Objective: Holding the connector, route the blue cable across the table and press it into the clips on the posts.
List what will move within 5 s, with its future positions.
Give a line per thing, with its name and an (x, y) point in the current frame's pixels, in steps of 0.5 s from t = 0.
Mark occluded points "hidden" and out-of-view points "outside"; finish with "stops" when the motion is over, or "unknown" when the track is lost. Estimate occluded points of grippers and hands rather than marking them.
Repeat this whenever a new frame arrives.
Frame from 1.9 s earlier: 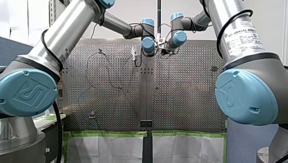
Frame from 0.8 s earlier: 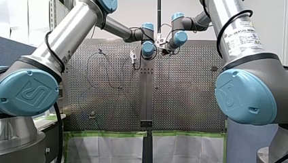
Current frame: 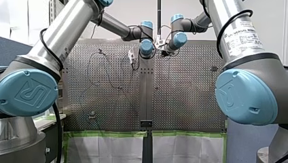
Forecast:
blue cable with connector: (111, 78) (112, 79) (113, 79) (113, 79) (115, 79) (116, 80) (118, 80) (119, 81) (120, 81) (121, 81) (122, 81)
robot's left gripper: (147, 54) (147, 55) (147, 62) (147, 72) (147, 88) (151, 91) (149, 90) (151, 90) (150, 87) (148, 95) (147, 90)
robot's right gripper: (163, 54) (162, 53) (164, 61) (167, 70) (168, 77) (167, 86) (170, 87) (171, 87) (172, 88) (176, 87) (180, 88)

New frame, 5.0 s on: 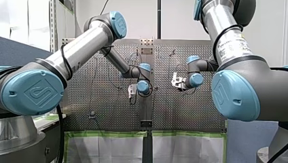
robot's left gripper: (147, 90) (148, 93) (149, 87) (154, 84) (165, 84) (167, 91) (171, 85) (172, 88) (172, 90) (169, 92) (168, 93)
robot's right gripper: (180, 88) (181, 88) (181, 88) (181, 88) (185, 89) stops

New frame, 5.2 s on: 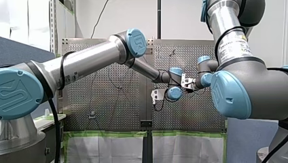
blue cable with connector: (126, 82) (126, 81) (127, 80) (128, 78) (129, 78) stops
robot's left gripper: (167, 93) (169, 87) (167, 79) (169, 67) (172, 65) (171, 60) (168, 55) (166, 56) (164, 60) (167, 61) (168, 61)
robot's right gripper: (187, 90) (186, 89) (185, 76) (186, 62) (186, 54) (186, 49) (185, 48) (185, 49) (186, 49) stops

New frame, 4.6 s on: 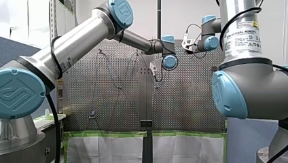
robot's left gripper: (167, 62) (168, 61) (172, 54) (167, 42) (161, 33) (163, 38) (161, 48) (158, 56) (154, 63) (145, 71) (131, 78)

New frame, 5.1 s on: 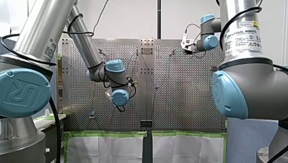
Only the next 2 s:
robot's left gripper: (130, 80) (123, 90) stops

